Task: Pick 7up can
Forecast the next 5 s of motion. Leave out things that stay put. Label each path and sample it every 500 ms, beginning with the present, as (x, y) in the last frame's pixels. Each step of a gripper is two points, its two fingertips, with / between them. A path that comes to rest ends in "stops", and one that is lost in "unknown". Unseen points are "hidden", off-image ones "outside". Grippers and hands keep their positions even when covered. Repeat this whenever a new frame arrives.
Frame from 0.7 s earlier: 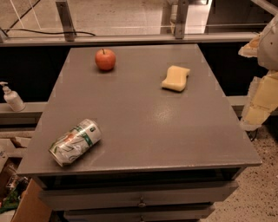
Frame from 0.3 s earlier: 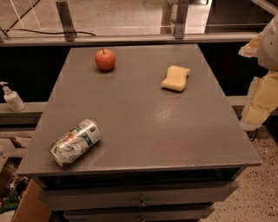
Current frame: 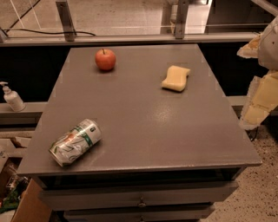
7up can: (76, 143) (76, 143) (76, 143) (76, 143) (76, 143) (76, 143) (76, 143) (76, 143) (75, 141) (74, 139) (72, 135)
robot gripper: (237, 53)/(245, 127) (204, 58)/(211, 129) (182, 59)/(191, 131) (167, 60)/(177, 133) (152, 65)/(166, 139) (127, 80)/(146, 153) (88, 102)/(114, 171) (60, 115)/(88, 180) (50, 124)/(71, 172) (47, 133)/(59, 163) (46, 131)/(57, 158)

